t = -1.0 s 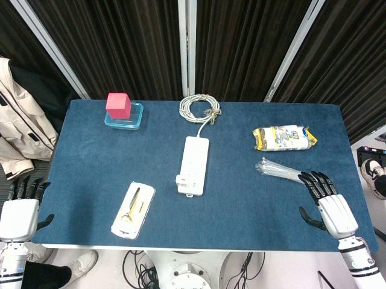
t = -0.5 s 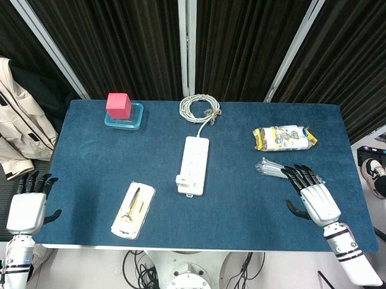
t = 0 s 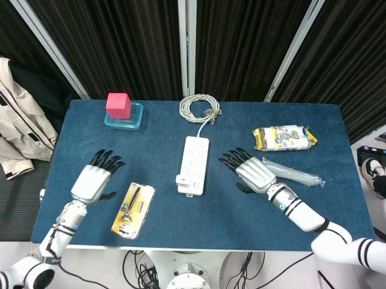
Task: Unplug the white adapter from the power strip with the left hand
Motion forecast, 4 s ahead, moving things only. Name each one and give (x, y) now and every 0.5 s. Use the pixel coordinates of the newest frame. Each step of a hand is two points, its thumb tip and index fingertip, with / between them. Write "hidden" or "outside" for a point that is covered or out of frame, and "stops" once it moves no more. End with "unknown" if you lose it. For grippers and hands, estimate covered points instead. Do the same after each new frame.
white adapter: (182, 180) (182, 180) (182, 180) (182, 180) (182, 180) (181, 179) (180, 179) (180, 179) (165, 167)
left hand: (116, 193)/(125, 163) (158, 192)/(171, 164) (175, 195)/(188, 172) (185, 190)/(195, 174) (185, 188)/(193, 176) (183, 187)/(192, 176) (182, 187)/(190, 176) (183, 187)/(191, 176) (166, 175)/(173, 162)
right hand: (237, 184)/(218, 159) (218, 174)/(198, 153) (214, 173)/(196, 153) (215, 173)/(196, 155) (215, 174)/(196, 155) (215, 174)/(196, 156) (216, 175)/(197, 158) (217, 175)/(198, 159) (218, 173)/(199, 155)

